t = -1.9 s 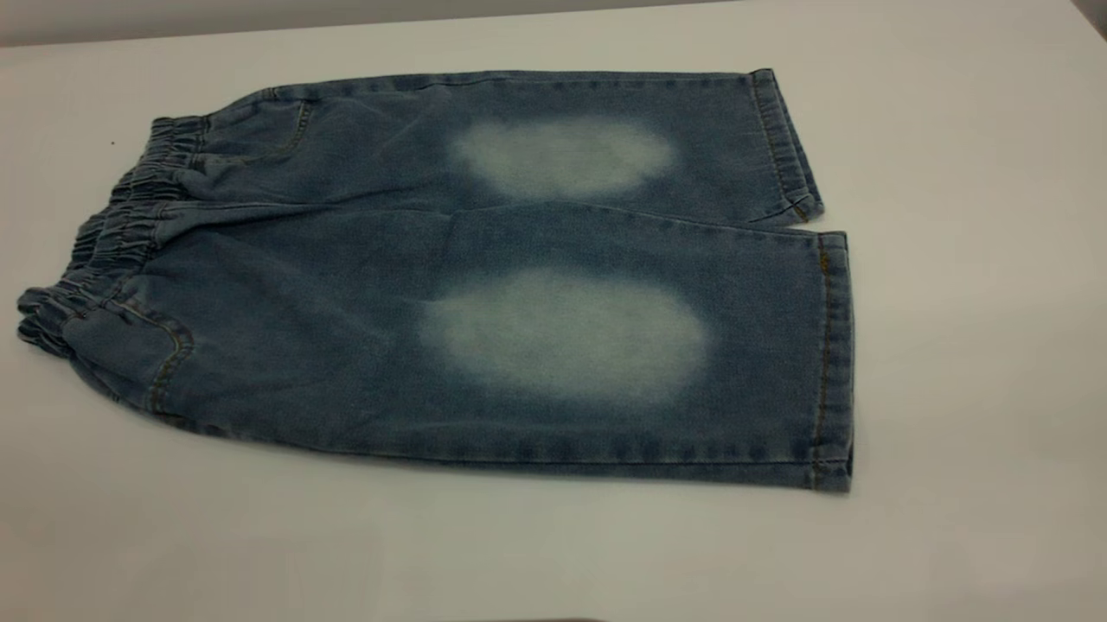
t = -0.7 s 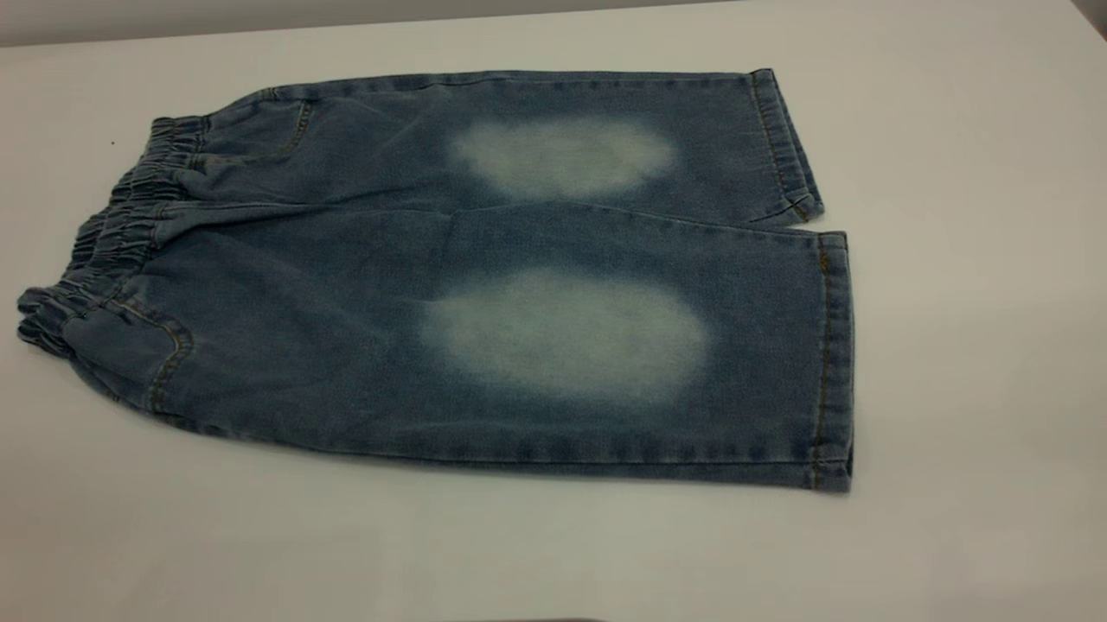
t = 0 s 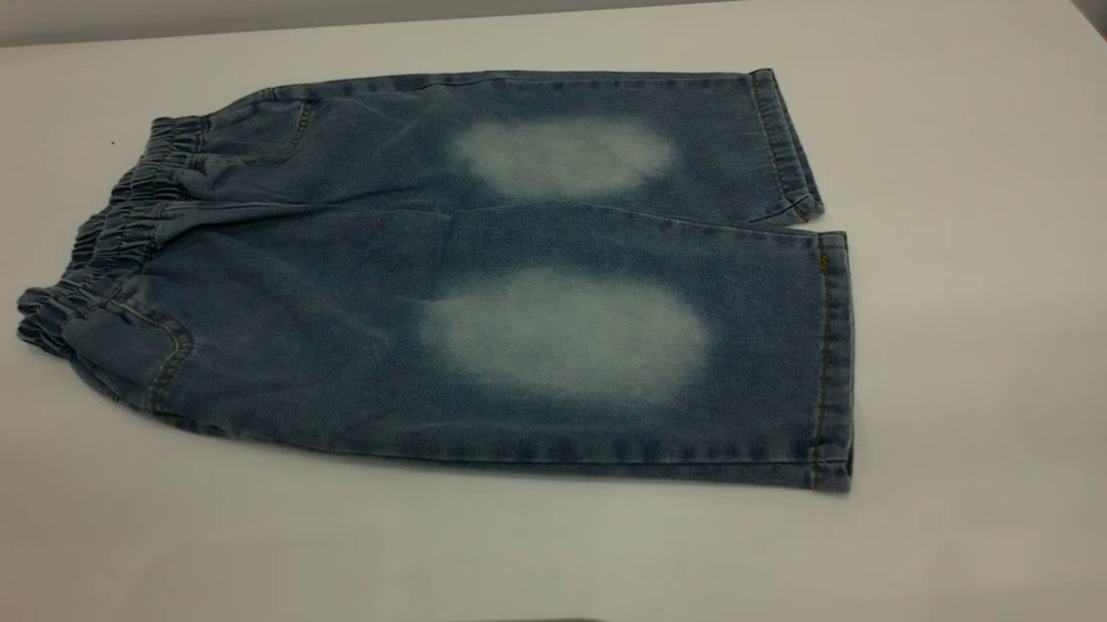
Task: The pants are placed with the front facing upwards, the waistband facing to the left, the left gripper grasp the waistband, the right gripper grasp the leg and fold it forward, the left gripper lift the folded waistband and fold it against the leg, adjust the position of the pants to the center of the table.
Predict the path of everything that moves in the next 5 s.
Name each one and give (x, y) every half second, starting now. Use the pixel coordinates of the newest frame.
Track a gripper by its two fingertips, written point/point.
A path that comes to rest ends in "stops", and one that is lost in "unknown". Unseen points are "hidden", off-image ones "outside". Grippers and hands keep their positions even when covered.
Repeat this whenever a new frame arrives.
blue denim pants: (474, 276) (474, 276) (474, 276) (474, 276) (474, 276) (474, 277) (476, 280) (526, 275) (535, 272) (538, 270) (509, 262)
robot's left gripper: outside outside outside outside/(24, 217) (19, 312)/(103, 282) (58, 338)/(126, 312) (98, 324)/(106, 322) (184, 336)/(191, 335) (192, 344)/(200, 343) (192, 345)/(200, 344) (177, 295)/(184, 294)
robot's right gripper: outside outside outside (1037, 242)/outside (957, 231)/(1020, 267) (956, 231)/(1020, 267) (943, 328)/(1007, 368) (865, 419)/(920, 463) (869, 442)/(924, 482) (850, 412)/(890, 445) (811, 352)/(814, 355)

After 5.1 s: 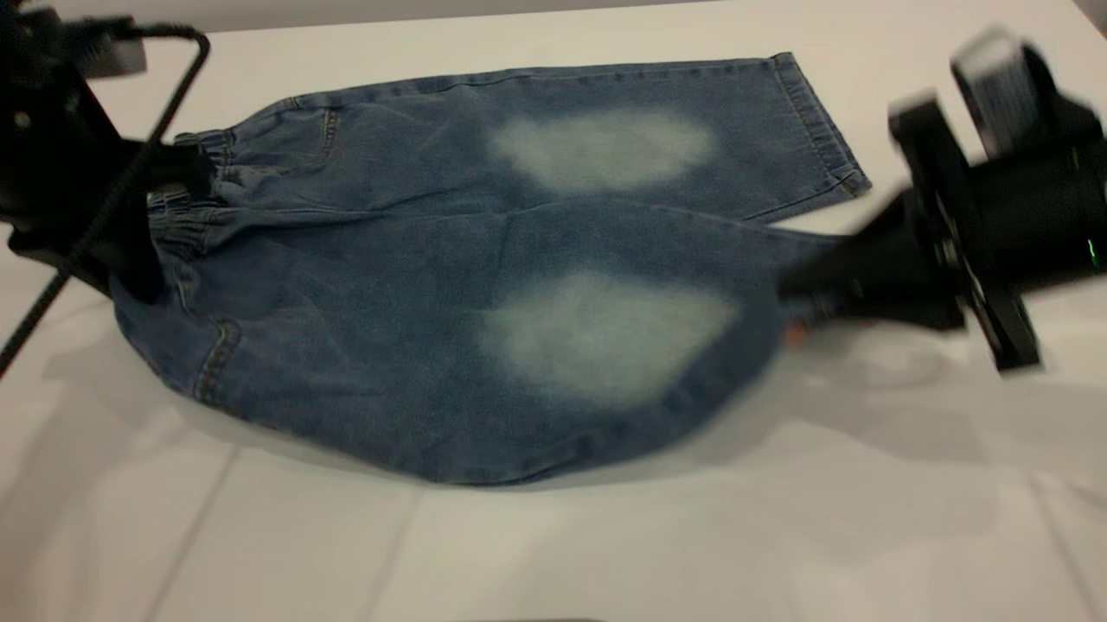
blue denim pants: (500, 259) (496, 201) (499, 184) (501, 166) (498, 147) (485, 135) stops
robot's left gripper: (171, 274)/(179, 273) (191, 157)/(199, 155) (215, 34)/(222, 31) (260, 54)/(266, 50) (249, 68)/(254, 63) (233, 81)/(239, 74) (193, 59)/(251, 23) (99, 92)/(169, 74) (12, 132)/(70, 91) (77, 170)/(125, 121) (116, 217)/(164, 172)
robot's right gripper: (782, 286)/(784, 291) (755, 76)/(756, 81) (753, 48)/(754, 52) (749, 41)/(750, 45) (750, 41)/(750, 45) (755, 60)/(756, 69) outside/(727, 14) outside/(686, 27) (636, 6)/(657, 61) stops

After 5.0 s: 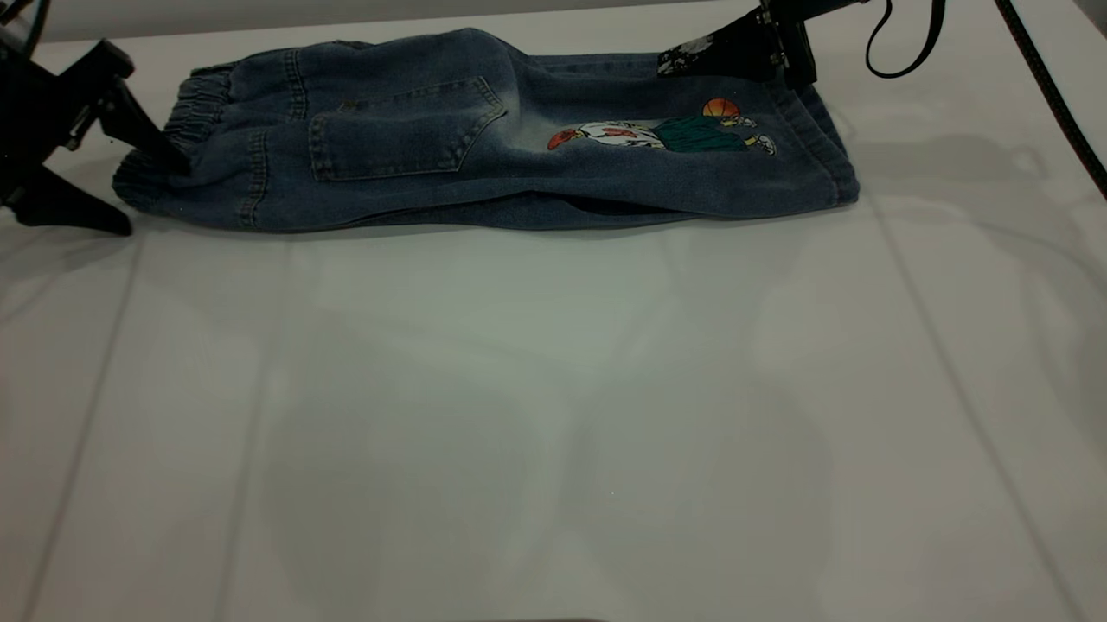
blue denim pants: (488, 136) (494, 136) (510, 126) (555, 121) (571, 132) (566, 143) (562, 154) (570, 164) (581, 176) stops
robot's left gripper: (121, 217)/(169, 172) (163, 205)/(176, 192) (185, 122)/(191, 117) outside outside outside outside outside (593, 67)/(605, 66) outside outside
robot's right gripper: (637, 7)/(658, 61) (637, 7)/(658, 61) (574, 34)/(604, 80) (522, 109)/(559, 143) (477, 153)/(517, 183) (583, 180)/(624, 201) (614, 96)/(654, 120) outside outside outside outside

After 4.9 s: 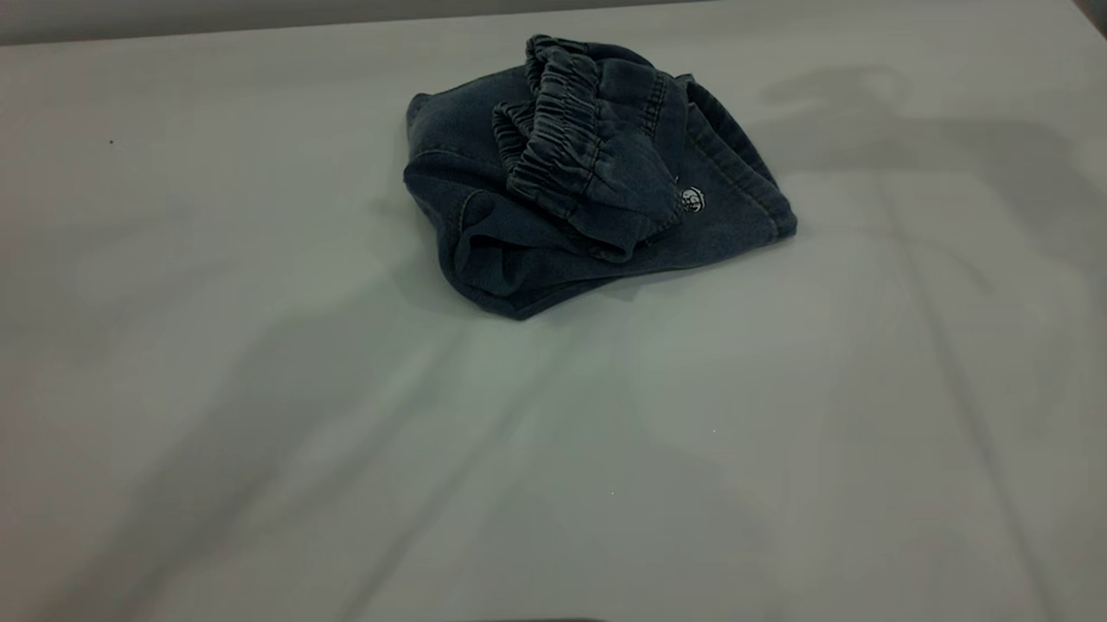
blue denim pants: (586, 180) (586, 180) (588, 180) (592, 176) (594, 174) (595, 173) (597, 173) (602, 174) (614, 175) (623, 175) (640, 183)
robot's right gripper: outside (421, 0)/(480, 25) (464, 189)/(513, 190) (554, 118)/(600, 105) (713, 84)/(758, 60) (636, 84)/(684, 71) (482, 140)/(528, 143) (593, 161)/(637, 149) (643, 137)/(687, 119) (652, 184)/(694, 167) (676, 213)/(722, 202)

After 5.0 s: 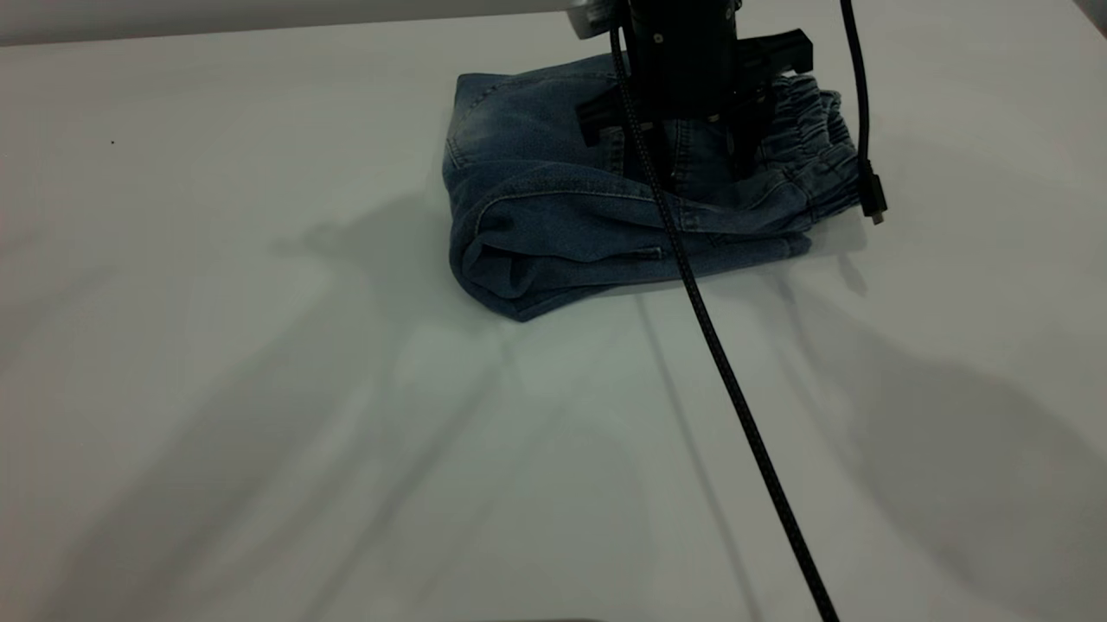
blue denim pants: (642, 181) (617, 195) stops
robot's right gripper: (678, 213)/(723, 200) (622, 238)/(670, 238) outside outside outside outside outside outside outside outside outside

